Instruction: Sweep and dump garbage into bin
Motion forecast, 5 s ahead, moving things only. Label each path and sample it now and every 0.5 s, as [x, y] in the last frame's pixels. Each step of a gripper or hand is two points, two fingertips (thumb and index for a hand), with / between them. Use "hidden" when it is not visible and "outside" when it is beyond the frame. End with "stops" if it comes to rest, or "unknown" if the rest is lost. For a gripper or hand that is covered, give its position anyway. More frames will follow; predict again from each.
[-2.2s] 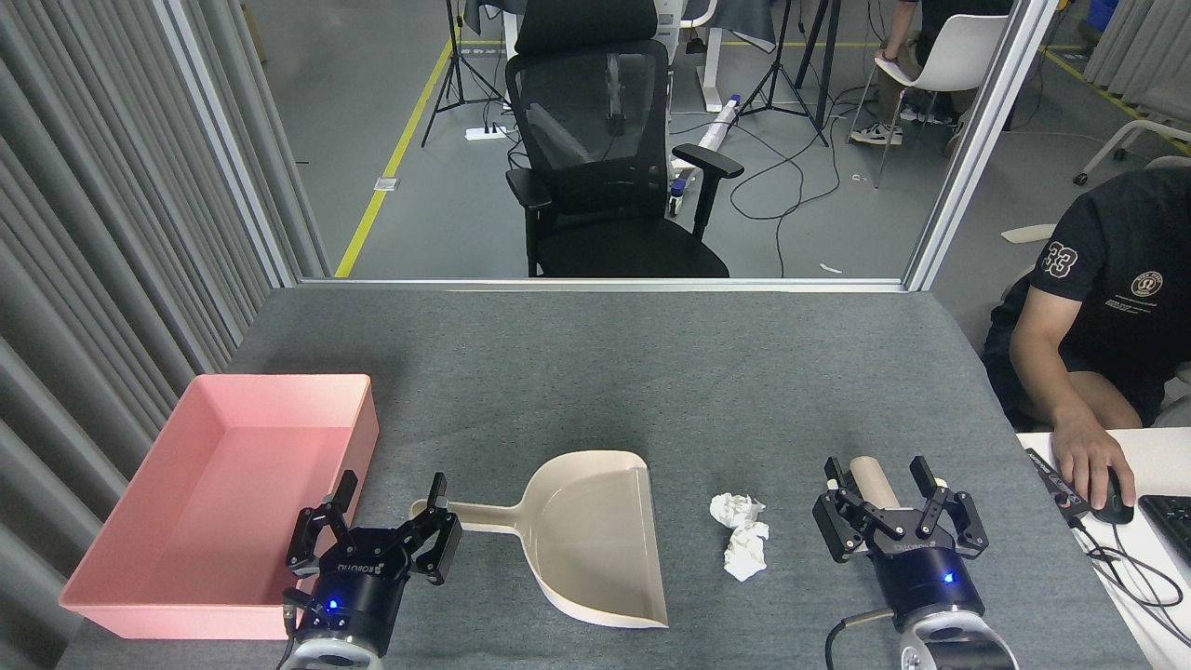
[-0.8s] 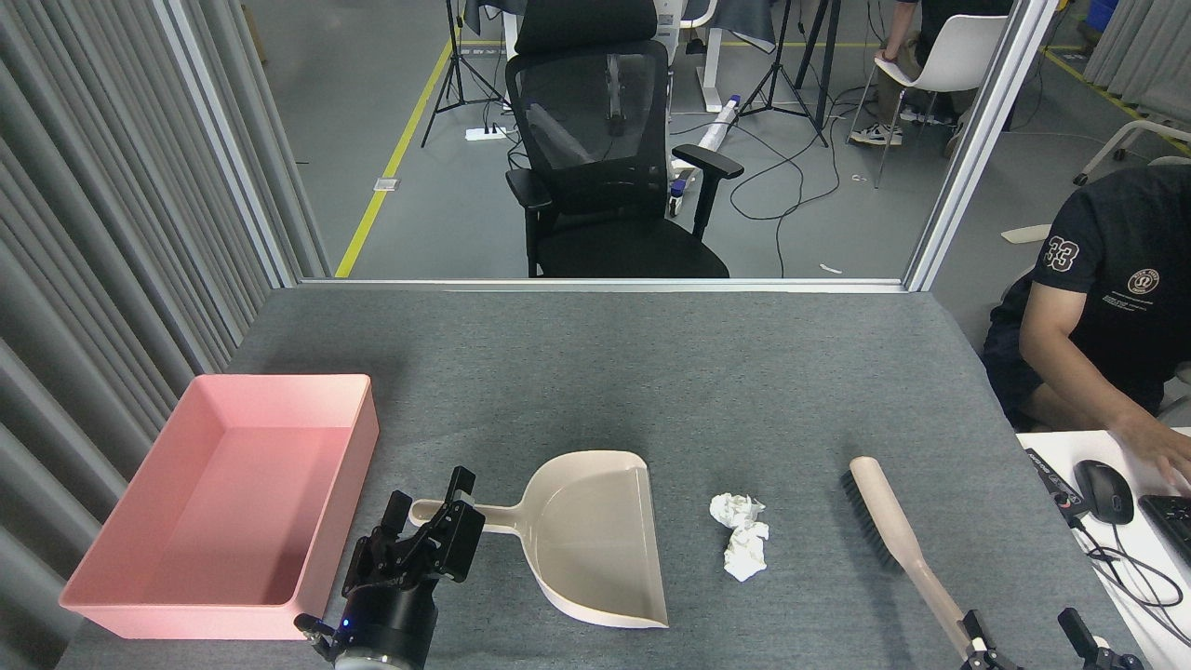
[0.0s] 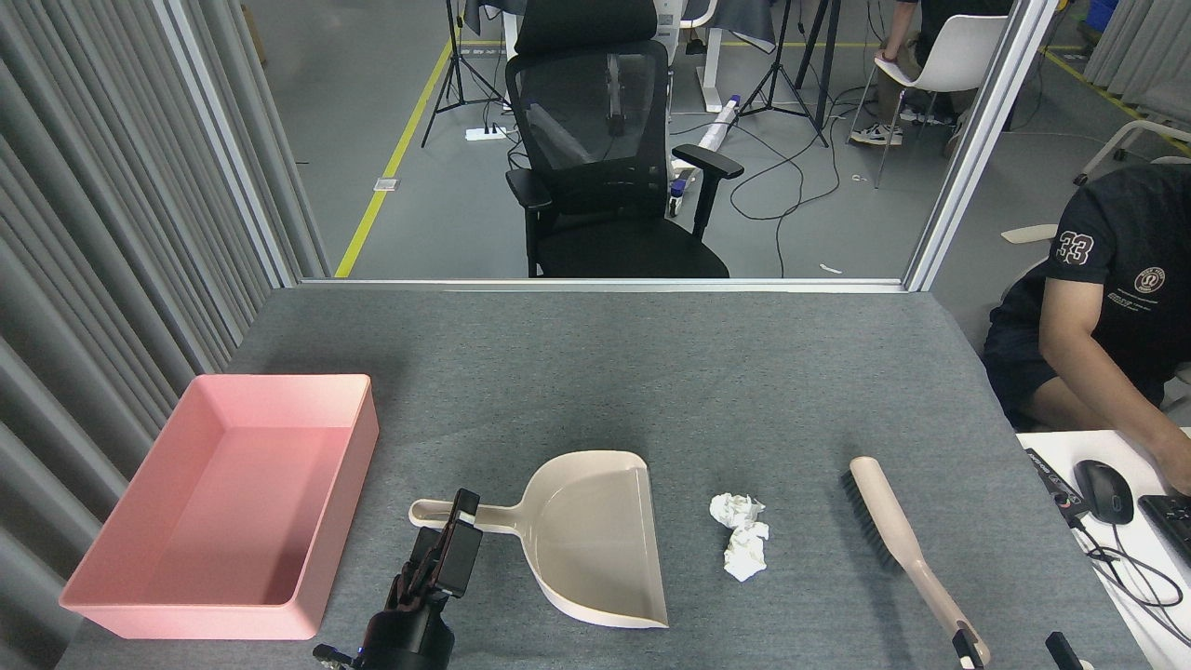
beige hand brush: [906, 551] [906, 551] [906, 551] [906, 551] [904, 551] [904, 551] [904, 549] [899, 547] [885, 548] [872, 552] [861, 548]
person's hand: [1180, 491]/[1189, 495] [1180, 492]/[1189, 496] [1184, 496]/[1189, 500] [1184, 488]/[1189, 493] [1169, 487]/[1177, 494] [1062, 481]/[1085, 500] [1073, 491]/[1108, 513] stops
robot's left gripper: [441, 534]/[474, 499] [448, 545]/[482, 510] [448, 545]/[481, 509] [443, 543]/[476, 507] [442, 543]/[476, 507] [443, 541]/[476, 506] [442, 542]/[476, 506] [444, 555]/[478, 518] [454, 560]/[487, 522] [453, 542]/[483, 508] [438, 529]/[461, 504]
robot's right gripper: [1046, 629]/[963, 629] [1018, 635]/[944, 636] [993, 620]/[934, 621] [981, 623]/[924, 625] [963, 626]/[933, 627] [964, 625]/[932, 626] [959, 623]/[939, 624] [951, 617]/[937, 618] [933, 628]/[919, 628] [921, 627]/[908, 628] [905, 623]/[892, 623]

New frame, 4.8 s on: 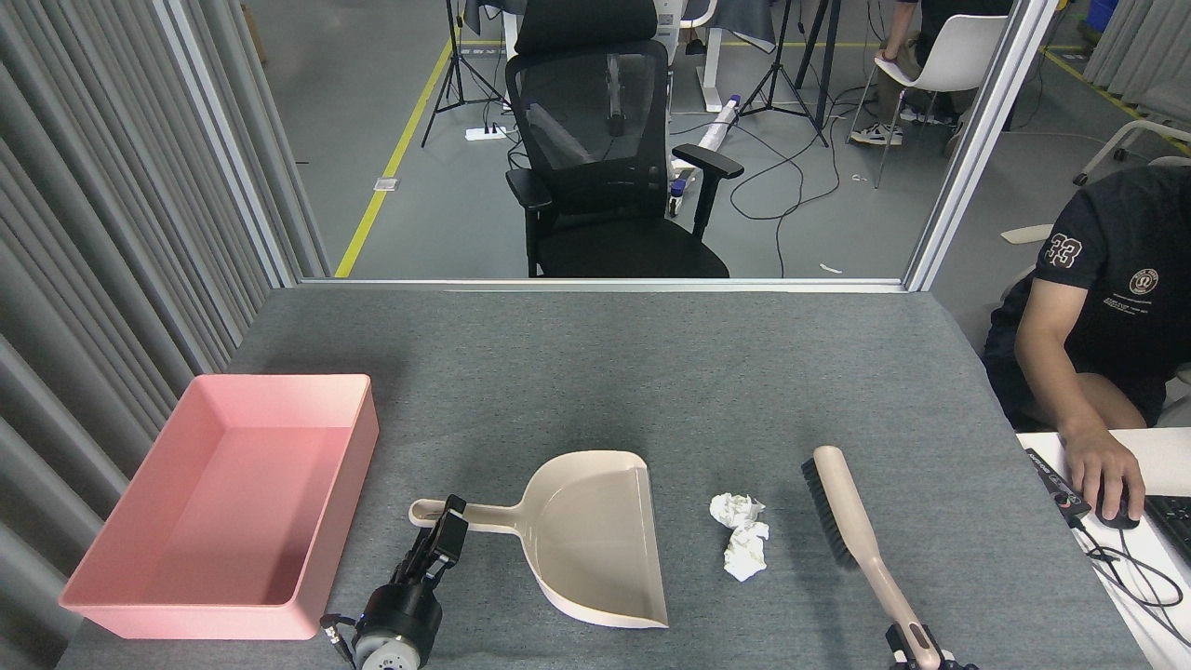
beige dustpan: [573, 536] [573, 536] [573, 536] [570, 536] [571, 536] [568, 532] [560, 529] [529, 501] [417, 447] [230, 431] [110, 452]
beige hand brush: [863, 549] [854, 545] [848, 550] [838, 560] [805, 574] [674, 542] [756, 517] [855, 544] [869, 558] [857, 557] [842, 559]
small crumpled paper ball: [735, 510] [735, 510] [735, 510] [735, 510] [731, 510] [604, 492] [582, 491] [554, 466] [450, 413] [277, 396] [198, 427]
larger crumpled paper ball: [746, 551] [746, 551] [746, 551] [746, 551] [743, 551] [610, 542] [568, 535] [530, 507] [423, 454] [244, 437] [145, 460]
robot's left gripper: [440, 532]/[463, 506] [443, 527]/[465, 503] [445, 514]/[461, 494] [448, 505]/[458, 493] [451, 501]/[463, 490] [447, 492]/[459, 481] [443, 492]/[454, 481] [430, 455]/[437, 440] [313, 408]/[315, 391] [50, 370]/[49, 352] outside
robot's right gripper: [912, 624]/[898, 625] [903, 622]/[889, 622] [894, 627]/[880, 628] [884, 635]/[871, 635] [857, 655]/[846, 655] [713, 615]/[702, 616] [736, 577]/[725, 577] [905, 640]/[894, 638] [909, 642]/[898, 641] [900, 643]/[886, 642] [885, 643]/[872, 643]

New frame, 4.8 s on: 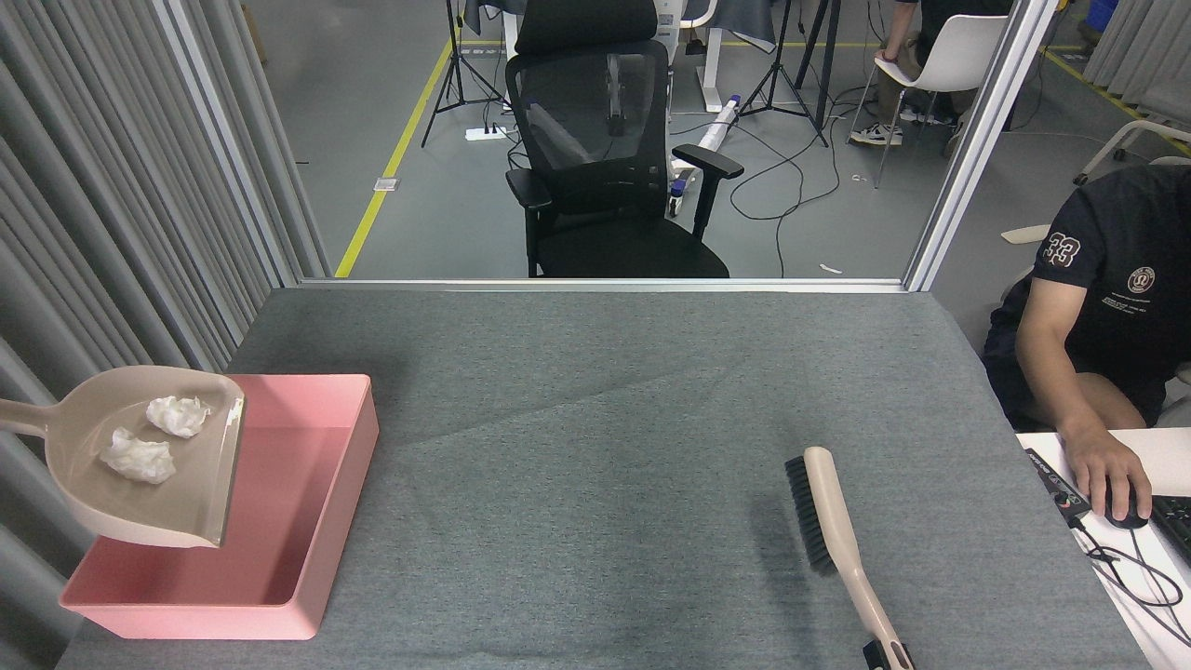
beige dustpan: [123, 452] [90, 450] [126, 388] [322, 406] [484, 483] [508, 515] [511, 512] [537, 530] [563, 550] stops
beige hand brush: [843, 558] [839, 560] [847, 555] [857, 541] [862, 527] stops
small crumpled paper ball: [179, 415] [229, 446] [265, 453] hidden [279, 456] stops
larger crumpled paper ball: [138, 456] [158, 465] [207, 492] [227, 502] stops
robot's left gripper: outside outside outside [171, 286]/[166, 270] [390, 405]/[388, 391] [407, 425]/[403, 412] [401, 423]/[397, 410] [460, 430]/[457, 418] [498, 491]/[494, 445] [510, 477]/[532, 442] [465, 491]/[506, 466]
robot's right gripper: [888, 641]/[876, 640] [884, 644]/[871, 643] [889, 641]/[876, 640] [896, 623]/[886, 622] [901, 601]/[891, 601] [893, 600]/[882, 599] [893, 599]/[882, 598] [898, 602]/[885, 601] [905, 606]/[887, 604] [907, 602]/[880, 598] [904, 599]/[877, 595]

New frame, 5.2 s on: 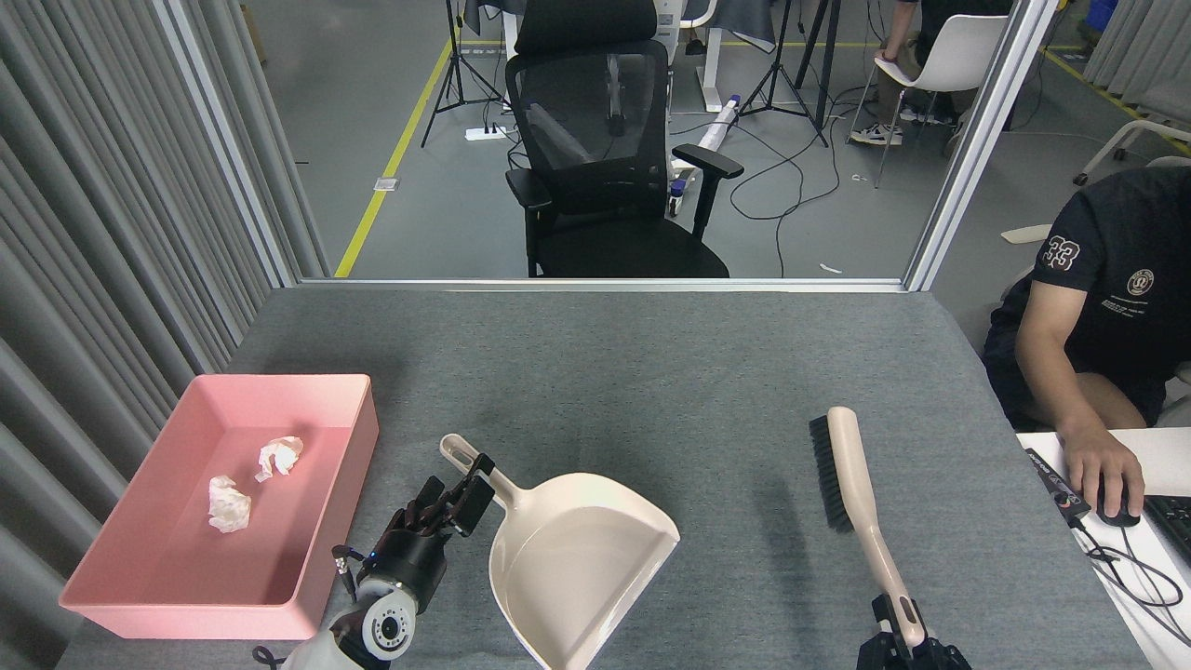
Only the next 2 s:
beige hand brush: [863, 517] [788, 536] [844, 562] [878, 568] hidden
robot's left gripper: [449, 486]/[492, 464] [429, 462]/[482, 454] [421, 432]/[488, 444] [352, 437]/[425, 451] [340, 466]/[413, 478]
robot's right gripper: [904, 598]/[877, 595] [860, 600]/[796, 597] [880, 551]/[803, 548] [879, 466]/[801, 464] [834, 437]/[758, 440]

